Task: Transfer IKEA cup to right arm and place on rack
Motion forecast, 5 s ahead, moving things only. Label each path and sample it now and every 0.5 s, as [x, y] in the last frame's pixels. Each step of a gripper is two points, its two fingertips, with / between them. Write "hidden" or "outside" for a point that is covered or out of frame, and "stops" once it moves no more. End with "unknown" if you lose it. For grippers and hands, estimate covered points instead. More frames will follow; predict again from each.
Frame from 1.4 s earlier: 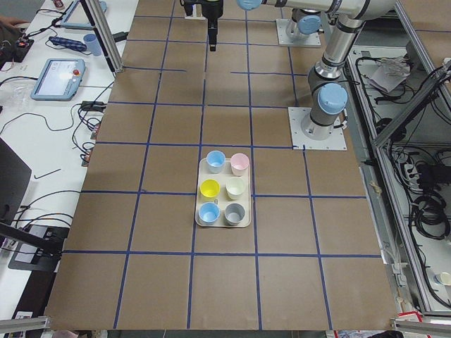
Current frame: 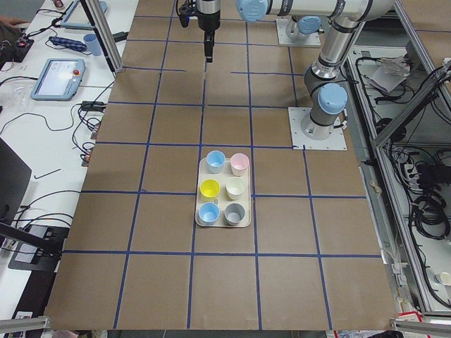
light blue cup: [216, 162] [216, 162] [216, 162] [216, 162] [216, 162] [216, 162] [216, 162] [216, 162] [216, 160] [212, 151] [209, 141]
robot's left gripper: [210, 61]/[211, 46] [207, 92]/[211, 74] [203, 135]/[211, 116] [199, 158]/[209, 140] [203, 173]/[212, 155] [205, 174]/[215, 156] [207, 175]/[217, 158] [209, 174]/[217, 160] [212, 171]/[215, 165] [212, 167]/[212, 167] [206, 154]/[206, 153]

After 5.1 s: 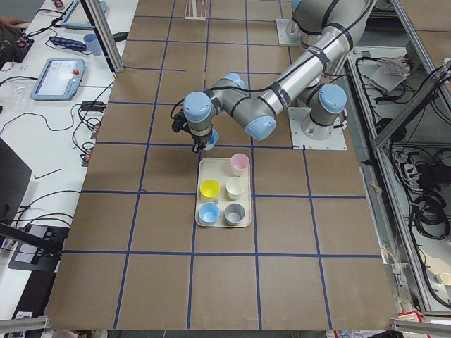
light blue cup: [209, 139] [209, 94] [210, 49] hidden hidden hidden hidden hidden hidden hidden hidden
robot's left gripper: [204, 145]/[204, 145] [202, 97]/[202, 97] [206, 55]/[206, 54] [215, 28]/[215, 27] [220, 0]/outside outside outside stops

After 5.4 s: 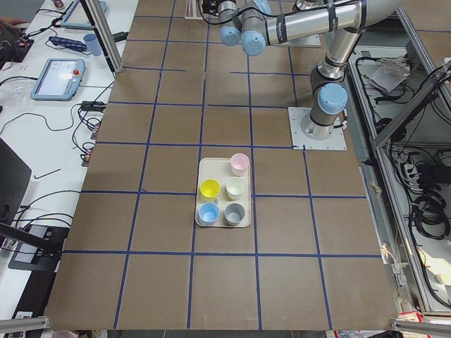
robot's left gripper: outside outside outside outside outside outside outside [225, 27]/[225, 3] [221, 61]/[223, 42] [216, 67]/[219, 52] [216, 55]/[220, 42]

